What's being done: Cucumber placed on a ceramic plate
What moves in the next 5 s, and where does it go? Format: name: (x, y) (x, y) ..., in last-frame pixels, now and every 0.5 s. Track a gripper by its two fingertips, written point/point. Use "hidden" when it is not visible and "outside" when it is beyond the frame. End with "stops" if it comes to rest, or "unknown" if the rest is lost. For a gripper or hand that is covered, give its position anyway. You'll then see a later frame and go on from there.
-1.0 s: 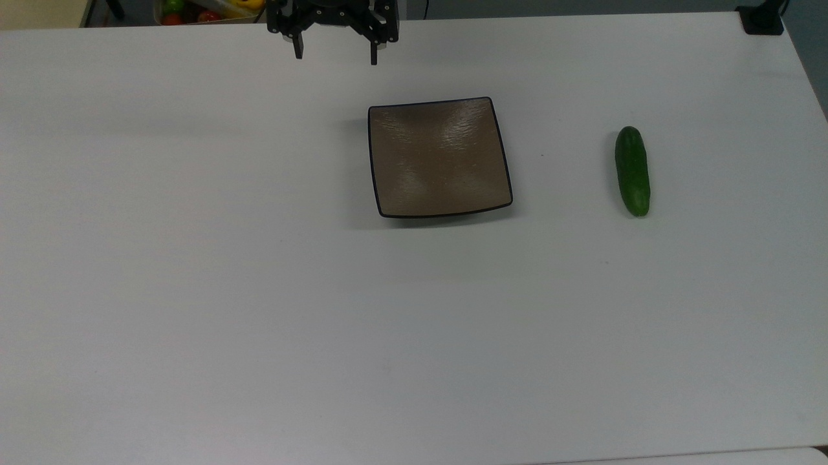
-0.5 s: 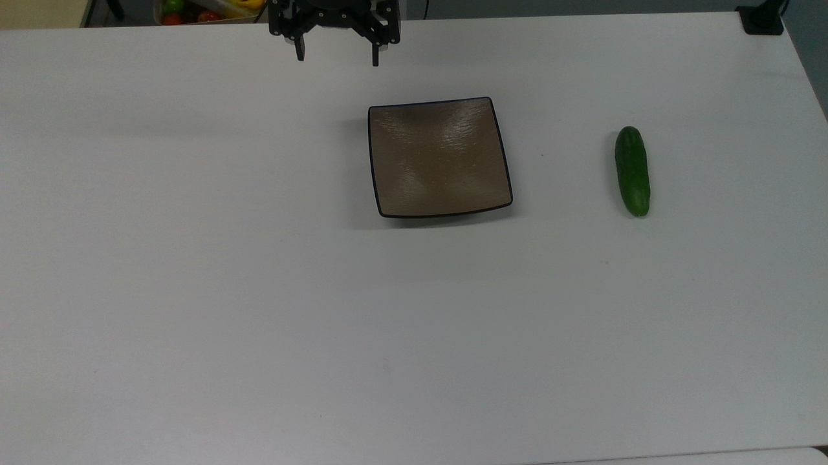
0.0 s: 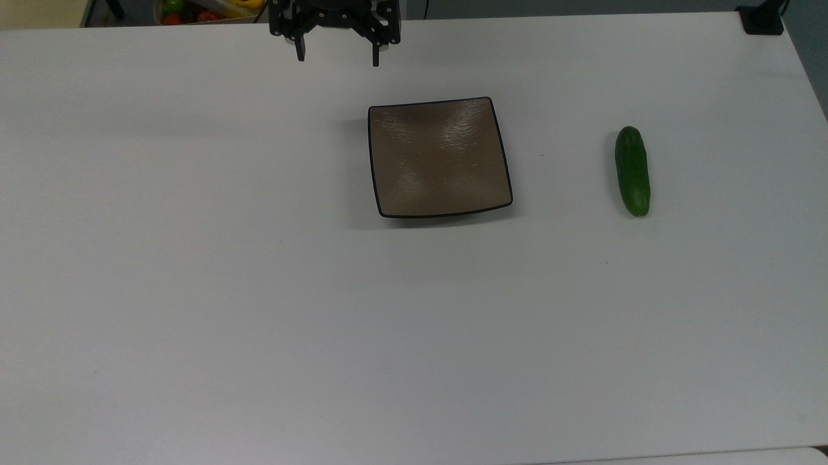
green cucumber: (633, 171) (633, 171) (633, 171) (633, 171) (633, 171) (638, 171) (622, 169) (581, 163) (521, 162) (447, 169) (446, 162)
gripper: (306, 55)/(373, 61) (328, 67)/(394, 69) (491, 111)/(555, 105) (596, 126)/(657, 113) (618, 161)/(670, 149) (629, 171)/(655, 165) (628, 177)/(653, 173) (575, 167)/(603, 162) (500, 160)/(527, 158) (473, 154)/(529, 151) (457, 147)/(514, 145)

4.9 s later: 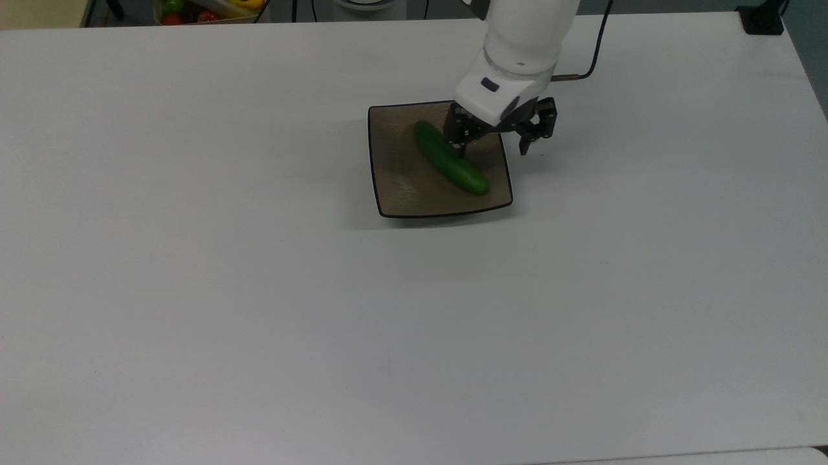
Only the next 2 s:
green cucumber: (449, 160) (430, 170) (453, 155) stops
gripper: (463, 151)/(520, 149) (391, 97)/(454, 97) (309, 50)/(376, 49) stops

